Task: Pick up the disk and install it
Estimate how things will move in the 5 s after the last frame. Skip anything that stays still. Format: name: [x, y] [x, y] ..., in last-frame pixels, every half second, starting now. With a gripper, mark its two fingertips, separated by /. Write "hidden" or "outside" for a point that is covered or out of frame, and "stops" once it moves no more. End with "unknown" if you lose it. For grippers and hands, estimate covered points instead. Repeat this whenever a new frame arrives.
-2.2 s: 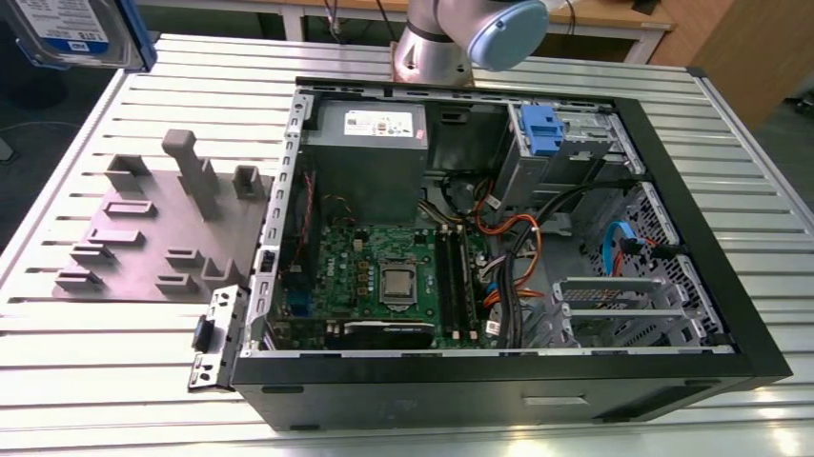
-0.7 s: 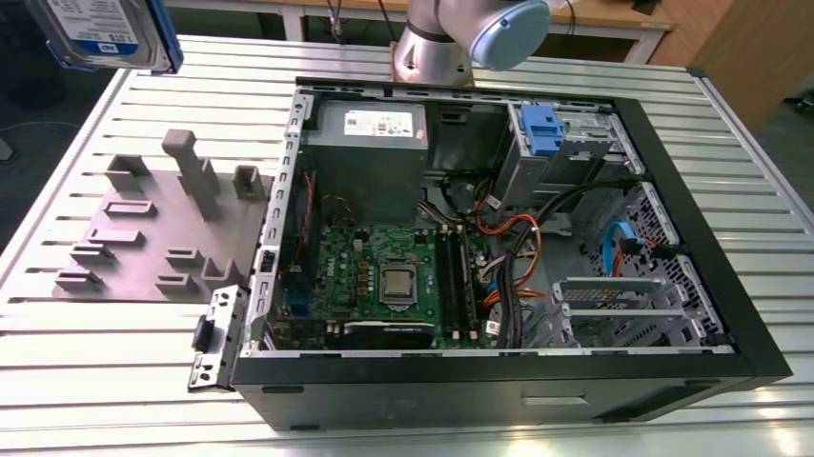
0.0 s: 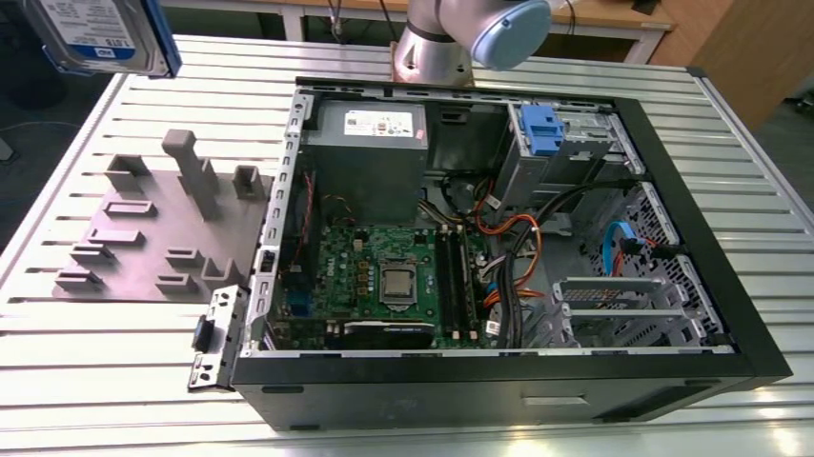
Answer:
hard disk in blue caddy: [94, 11] [103, 13] [117, 14] [120, 17] [121, 19] [129, 20] [136, 21] [144, 22] [155, 24] [163, 24] [168, 25]

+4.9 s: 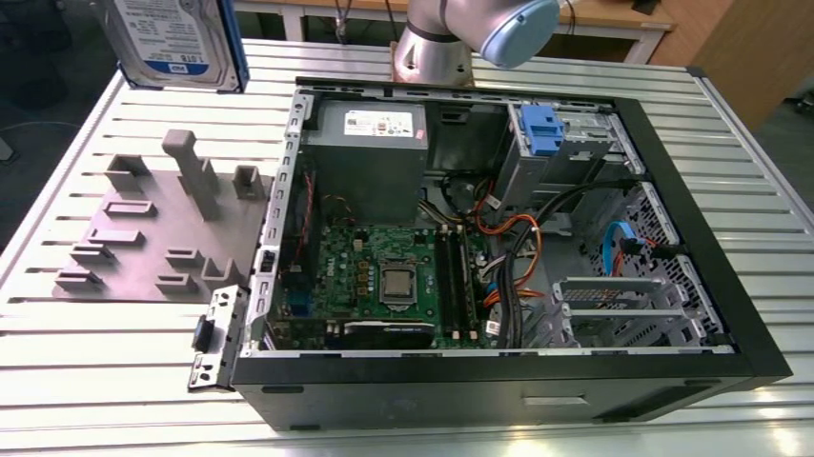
hard disk in blue caddy: [168, 24] [166, 26] [165, 28] [163, 30] [162, 33] [165, 33] [168, 34] [168, 38] stops

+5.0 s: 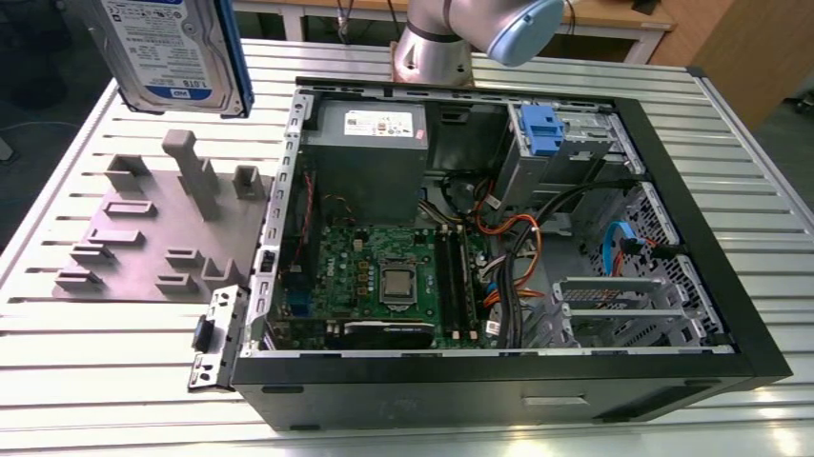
hard disk in blue caddy: [167, 44] [167, 44] [173, 45] [182, 46] [186, 47] [189, 49] [189, 52] [200, 52] [215, 53] [232, 53] [245, 54]
gripper: outside outside outside outside outside outside outside outside outside outside/[173, 1] outside/[189, 2]

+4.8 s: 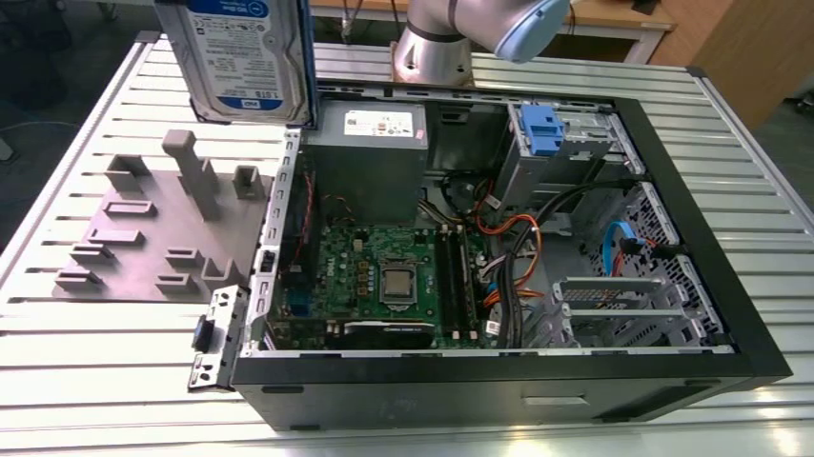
hard disk in blue caddy: [242, 53] [251, 55] [259, 57] [268, 59] [277, 61] [299, 62] [321, 63] [342, 64] [368, 66] [395, 68] [416, 69]
gripper: outside/[183, 1] outside/[199, 3] outside/[215, 4] outside/[226, 6] outside/[228, 13] outside/[247, 18] [279, 3]/[273, 21] [306, 6]/[301, 24] [333, 9]/[329, 27] [357, 12]/[355, 30] [381, 15]/[380, 32]

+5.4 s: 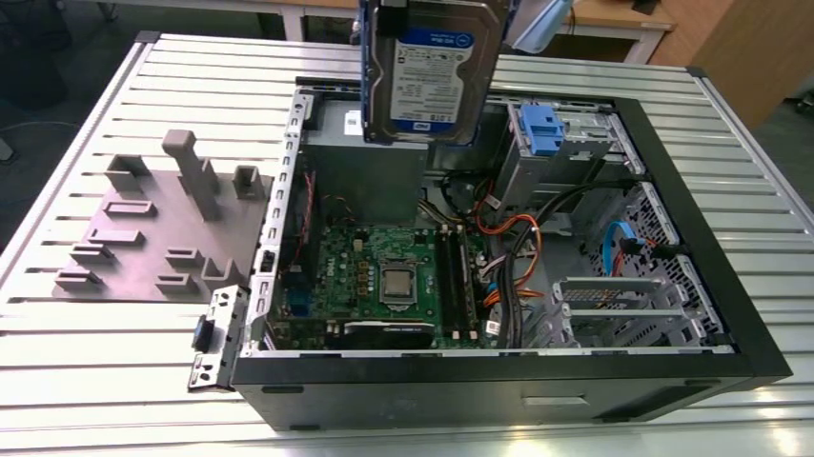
hard disk in blue caddy: [431, 70] [437, 75] [442, 78] [450, 80] [453, 81] [454, 82] [456, 83] [457, 85] [458, 87] stops
gripper: [396, 17]/[396, 35] [398, 25]/[398, 44] [401, 28]/[401, 48] [412, 30]/[413, 50] [418, 33]/[419, 53] [419, 35]/[420, 55] [419, 36]/[420, 56] [419, 36]/[420, 56] [420, 36]/[421, 56] stops

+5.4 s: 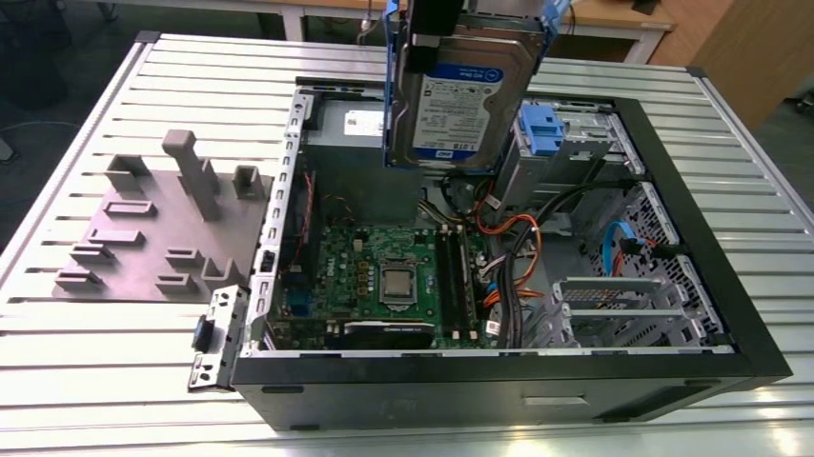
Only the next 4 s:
hard disk in blue caddy: [460, 94] [460, 99] [461, 103] [461, 107] [462, 107] [462, 106] [463, 104] [463, 104] [464, 110]
gripper: [422, 47]/[423, 68] [423, 53]/[424, 74] [423, 58]/[424, 80] [424, 61]/[425, 83] [424, 61]/[425, 84] [424, 59]/[425, 82] [425, 55]/[426, 78] [425, 57]/[426, 80] [426, 64]/[427, 88]

